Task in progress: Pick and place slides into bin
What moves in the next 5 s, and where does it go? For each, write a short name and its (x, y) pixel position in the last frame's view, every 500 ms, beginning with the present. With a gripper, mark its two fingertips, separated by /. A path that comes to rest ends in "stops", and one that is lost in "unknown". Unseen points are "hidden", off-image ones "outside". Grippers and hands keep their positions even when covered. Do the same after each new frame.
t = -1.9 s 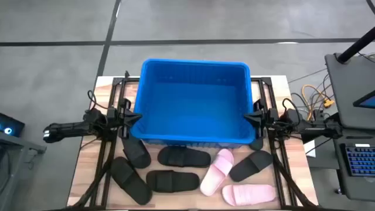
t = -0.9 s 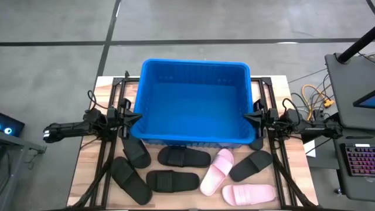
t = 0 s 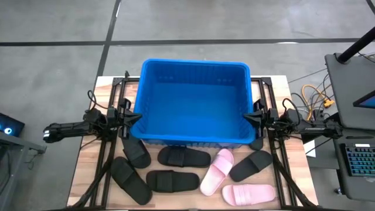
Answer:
robot's left gripper: (145, 117)/(145, 117) (145, 117)/(145, 117) (145, 117)/(145, 117) (139, 111)/(139, 111) (127, 95)/(127, 95) (133, 89)/(132, 94) (141, 87)/(137, 97) (142, 87)/(138, 97) (143, 88)/(139, 97) (145, 88)/(141, 97) (147, 89)/(144, 98)
robot's right gripper: (243, 115)/(243, 115) (243, 115)/(243, 115) (246, 113)/(246, 113) (263, 102)/(263, 102) (282, 94)/(282, 94) (263, 96)/(261, 90) (266, 105)/(265, 96) (271, 117)/(273, 110) (266, 125)/(269, 119) (264, 120)/(272, 118) (261, 126)/(263, 118)

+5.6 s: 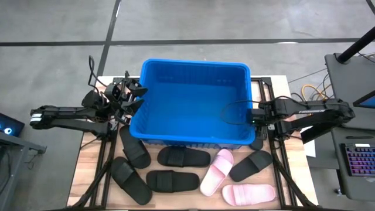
robot's left gripper: (147, 89)/(144, 98) (147, 88)/(143, 98) (147, 89)/(144, 98) (148, 89)/(144, 98) (147, 89)/(143, 98) (146, 85)/(143, 94) (147, 84)/(144, 93) (147, 83)/(145, 91) stops
robot's right gripper: (256, 128)/(257, 120) (260, 121)/(262, 113) (260, 98)/(268, 97) (261, 99)/(269, 99) (257, 98)/(265, 97) (260, 107)/(267, 105) (260, 98)/(268, 97) (265, 105)/(273, 105) (260, 112)/(267, 113) (258, 111)/(266, 112) (256, 116)/(264, 117)

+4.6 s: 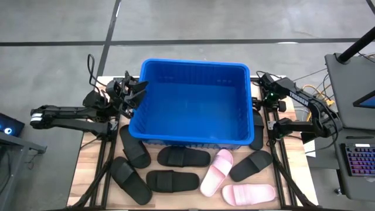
black slide sandal: (255, 130) (255, 130) (255, 130) (255, 130) (254, 132) (252, 126) (256, 119) (260, 112) (262, 105) (262, 97) (266, 89)
robot's right gripper: (257, 111)/(265, 112) (256, 117)/(264, 118) (255, 118)/(262, 118) (256, 118)/(258, 118) (256, 118)/(256, 118) (257, 113)/(257, 113) (262, 107)/(262, 107) (267, 98)/(267, 98) (269, 90)/(269, 90) (270, 83)/(270, 83) (276, 75)/(276, 75)

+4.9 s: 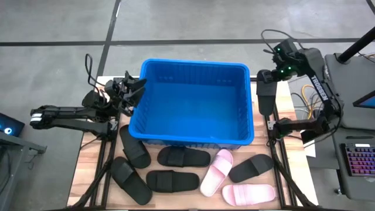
black slide sandal: (267, 93) (264, 81) (256, 74) (241, 77) (230, 81) (226, 91) (224, 98) (225, 99) stops
robot's left gripper: (146, 79)/(144, 87) (146, 78)/(144, 85) (148, 78)/(147, 85) (147, 77)/(148, 85) (142, 73)/(145, 81) (143, 73)/(147, 82) (146, 74)/(149, 82) (147, 75)/(151, 83) stops
robot's right gripper: (275, 78)/(275, 78) (276, 68)/(276, 68) (267, 60)/(267, 60) (253, 61)/(253, 61) (239, 68)/(239, 68) (233, 79)/(233, 79) (230, 84)/(230, 84) (231, 85)/(231, 85) (231, 83)/(231, 83) (233, 86)/(234, 86) (230, 87)/(236, 86)

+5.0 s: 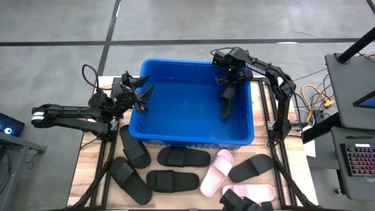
black slide sandal: (227, 101) (228, 102) (229, 102) (230, 102) (230, 102) (230, 102) (230, 102) (223, 97) (227, 92) (227, 96) (231, 97)
robot's right gripper: (230, 87)/(236, 86) (230, 87)/(238, 85) (229, 87)/(238, 84) (223, 93)/(228, 87) (226, 99)/(227, 91) (228, 101)/(228, 93) (227, 98)/(227, 96) (224, 94)/(224, 94) (225, 89)/(225, 89) (229, 92)/(229, 92) (232, 93)/(232, 92)

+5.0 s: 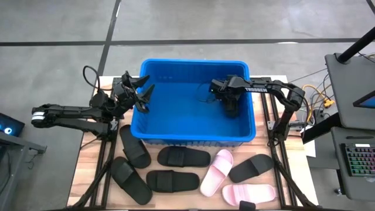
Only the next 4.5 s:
robot's left gripper: (149, 75)/(153, 83) (150, 76)/(154, 83) (150, 76)/(154, 84) (151, 76)/(155, 84) (152, 77)/(157, 85) (153, 77)/(157, 85) (158, 78)/(161, 85) (160, 80)/(164, 87) stops
robot's right gripper: (232, 93)/(232, 92) (233, 97)/(235, 90) (229, 99)/(232, 91) (218, 81)/(224, 75) (217, 88)/(222, 82) (213, 110)/(217, 103) (234, 145)/(238, 138) (244, 162)/(251, 156) (244, 169)/(251, 163) (244, 174)/(252, 169)

